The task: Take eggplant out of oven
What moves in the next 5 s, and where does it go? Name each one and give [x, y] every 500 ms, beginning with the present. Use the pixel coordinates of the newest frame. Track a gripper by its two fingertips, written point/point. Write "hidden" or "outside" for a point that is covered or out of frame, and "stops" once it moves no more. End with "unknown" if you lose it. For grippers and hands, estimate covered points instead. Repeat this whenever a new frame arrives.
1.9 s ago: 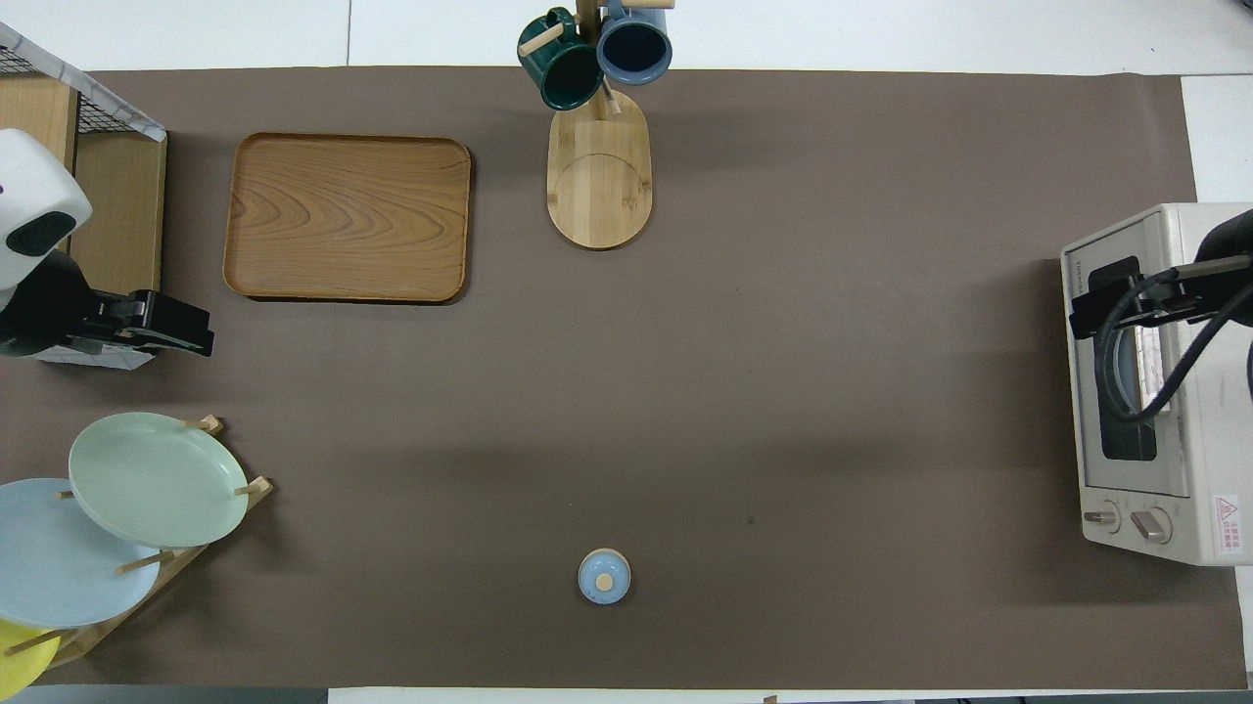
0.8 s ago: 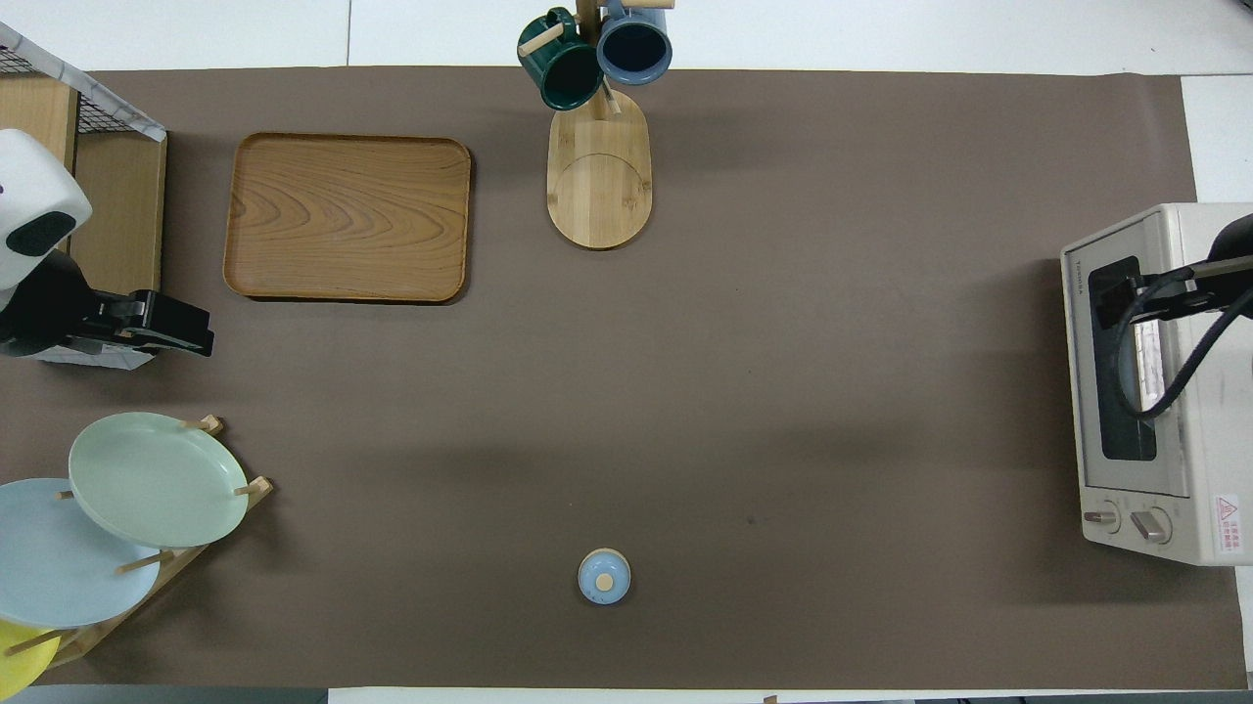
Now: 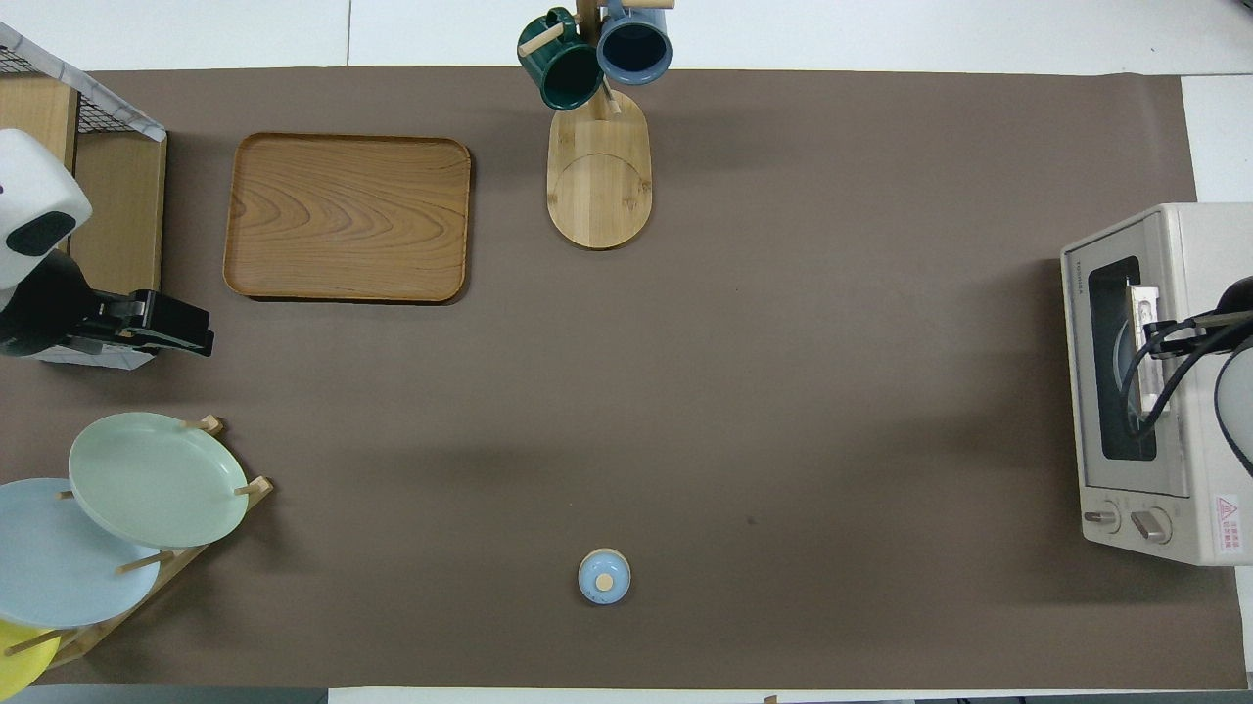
dark purple eggplant: hidden hidden hidden hidden hidden hidden hidden hidden hidden [809, 370] [640, 385]
light blue plate: hidden hidden [1163, 356] hidden [1163, 356] hidden hidden [1075, 357] [987, 345] [810, 357] [643, 378]
toaster oven door: [1126, 358] [1123, 358] [1075, 359] [1028, 365] [1015, 368] stops
robot's right gripper: [1161, 347]/[1160, 347] [1163, 357]/[1162, 357] [1053, 355]/[1053, 355] [950, 346]/[949, 346] [921, 348]/[921, 348] [978, 348]/[943, 349] [1050, 356]/[1000, 359] [1031, 369]/[1012, 372] [925, 368]/[923, 369] [719, 397]/[716, 398] [576, 401]/[573, 402]

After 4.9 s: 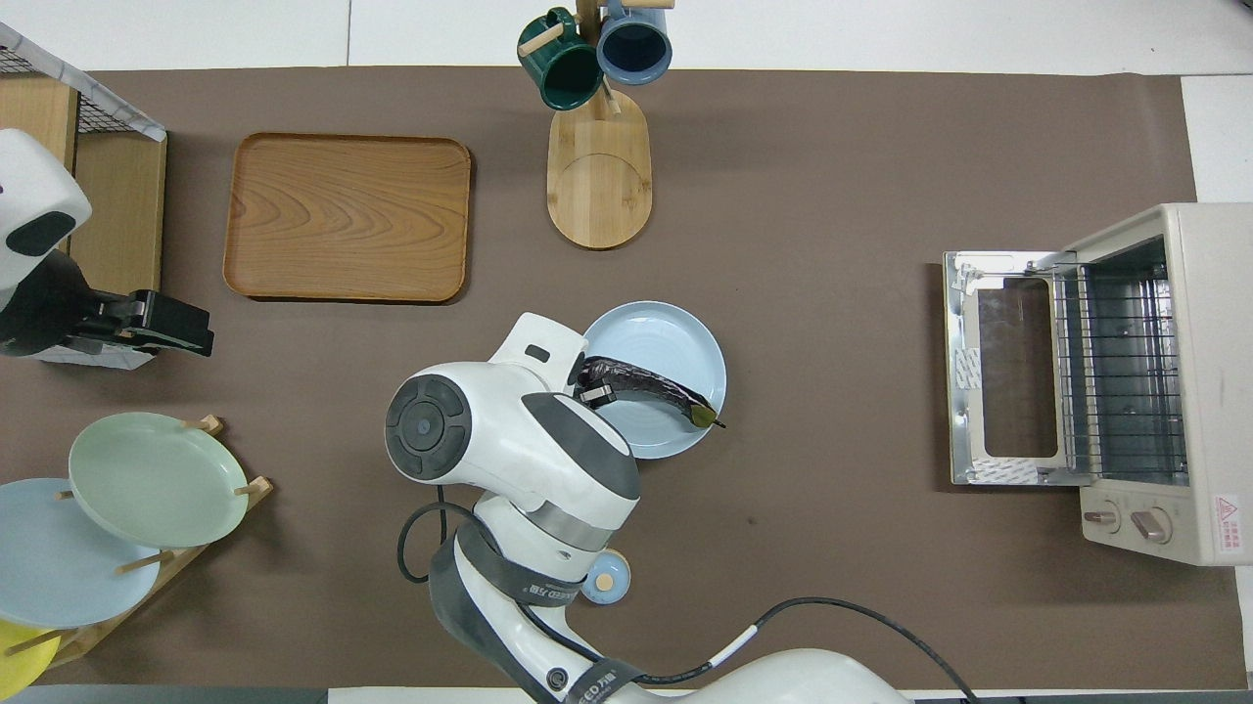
dark purple eggplant: [646, 385] [611, 383] [597, 383] [597, 383] [597, 383] [597, 383] [597, 383] [597, 383] [597, 383] [599, 381] [565, 349]
light blue plate: [650, 379] [610, 372] stops
toaster oven door: [1014, 368] [1014, 368] [1014, 368] [1014, 368] [1014, 368] [1014, 368] [1014, 368] [1016, 367] [1047, 363] [1112, 358] [1126, 358]
robot's left gripper: [200, 341]/[96, 340] [200, 341]/[95, 340] [200, 341]/[95, 340] [200, 341]/[95, 340] [272, 325]/[172, 355] [424, 282]/[364, 346] [544, 287]/[515, 355] [582, 325]/[565, 391] [593, 332]/[580, 395] [595, 356]/[589, 383] [573, 329]/[565, 352]
robot's right gripper: [582, 404]/[579, 405] [542, 394]/[540, 394] [551, 384]/[523, 389] [698, 342]/[697, 342] [878, 350]/[877, 350] [900, 363]/[899, 363] [924, 362]/[923, 362] [940, 365]/[939, 365] [978, 357]/[978, 358] [1119, 348]/[1118, 348] [1147, 358]/[1145, 359]

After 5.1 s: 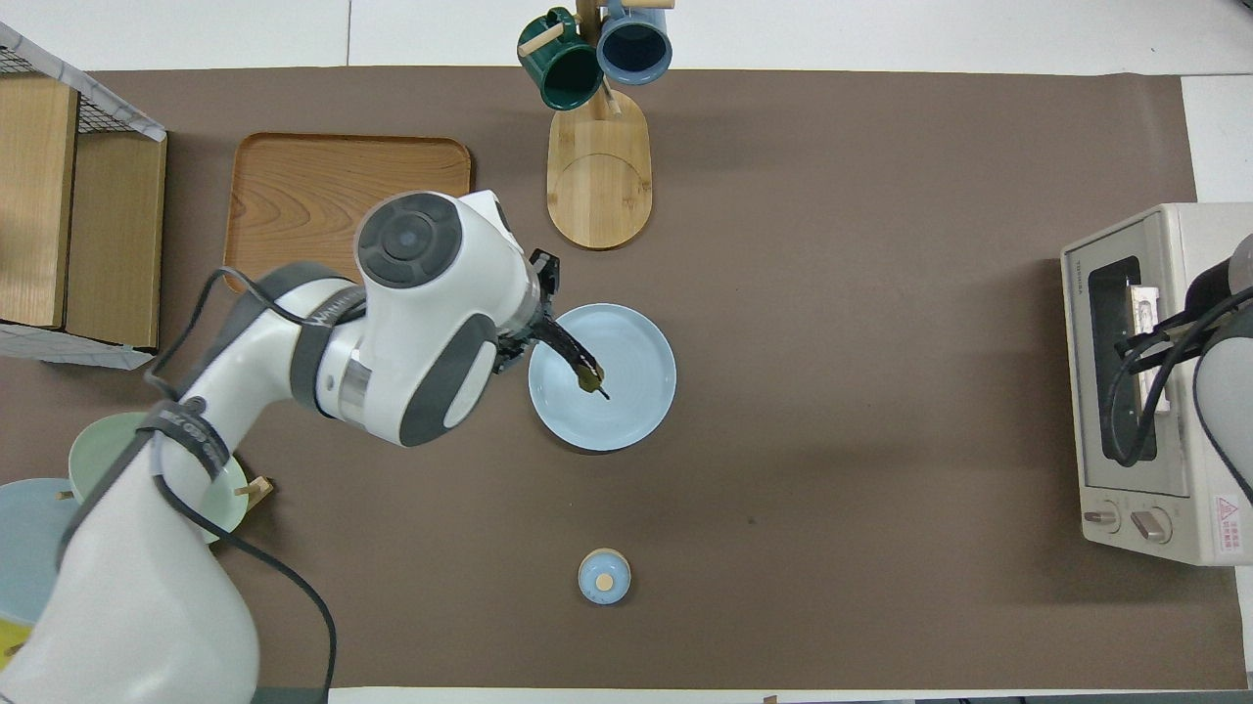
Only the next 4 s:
dark purple eggplant: [552, 338] [418, 287] [364, 252] [360, 234] stops
robot's left gripper: [547, 310]/[536, 333] [416, 251]/[394, 266] [352, 231]/[328, 238] [374, 210]/[352, 214] [380, 211]/[347, 218] [369, 186]/[300, 201] [269, 199]/[183, 219] [211, 290]/[110, 308] [209, 334]/[106, 352]
robot's right gripper: [1139, 357]/[1135, 358] [1122, 341]/[1097, 347] [1172, 322]/[1076, 340] [1172, 324]/[1074, 340] [1199, 316]/[1096, 329] stops

